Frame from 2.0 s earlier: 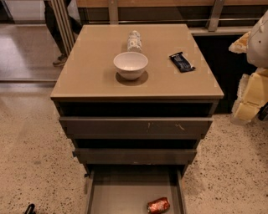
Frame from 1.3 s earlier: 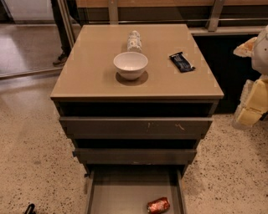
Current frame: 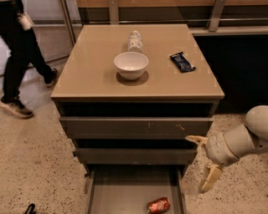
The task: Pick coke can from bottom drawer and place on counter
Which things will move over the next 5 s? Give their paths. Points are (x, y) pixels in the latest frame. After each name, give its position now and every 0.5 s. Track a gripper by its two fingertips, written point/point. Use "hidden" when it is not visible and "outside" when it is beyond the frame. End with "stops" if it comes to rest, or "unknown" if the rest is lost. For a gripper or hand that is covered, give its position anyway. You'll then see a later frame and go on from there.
robot gripper: (186, 138)/(202, 191) (182, 145)/(199, 198) (169, 167)/(186, 212) (164, 176)/(180, 212) (161, 179)/(176, 212) (159, 178)/(168, 212) (156, 178)/(160, 212) (156, 178)/(160, 212) (155, 179)/(157, 212) stops

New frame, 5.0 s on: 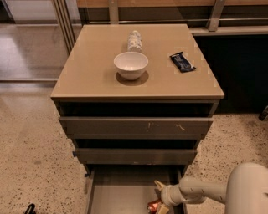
red coke can: (158, 206) (158, 206) (158, 206) (158, 205) (158, 201) (158, 201) (158, 201) (153, 199) (149, 197) (147, 194) (144, 192)
robot gripper: (155, 181)/(158, 212) (156, 182)/(159, 212) (157, 182)/(160, 212) (155, 186)/(157, 212) (154, 192)/(152, 211) (152, 194)/(152, 209) (152, 194)/(152, 209) (147, 191)/(147, 209) (143, 187)/(144, 207) (140, 183)/(143, 205) (137, 180)/(140, 205)

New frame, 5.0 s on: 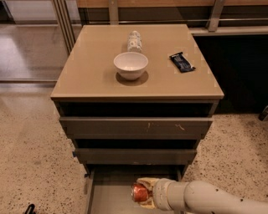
red coke can: (144, 192) (145, 190) (147, 188) (142, 171) (134, 148) (127, 135) (125, 128) (128, 120) (135, 102) (151, 73) (160, 55)
robot gripper: (137, 180)/(140, 205) (137, 178)/(141, 204) (139, 176)/(143, 201) (134, 159)/(139, 184) (124, 137)/(131, 161) (117, 124)/(124, 148) (115, 117)/(123, 140) (116, 107)/(125, 134) (123, 87)/(132, 117) (138, 56)/(146, 90) (147, 36)/(154, 72)

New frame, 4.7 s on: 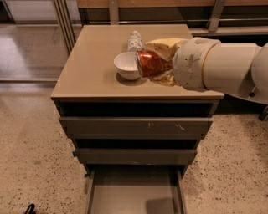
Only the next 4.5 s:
red coke can: (157, 63) (161, 50) (172, 34) (177, 42) (178, 51) (167, 57) (163, 65) (163, 71) (163, 71) (162, 68)
robot gripper: (145, 44)/(151, 80) (148, 32)/(156, 68) (159, 18)/(166, 52) (167, 27)/(172, 58) (169, 38)/(172, 66) (159, 44)/(163, 71) (156, 52)/(159, 78) (156, 59)/(159, 83) (155, 60)/(159, 84) (155, 55)/(158, 81)

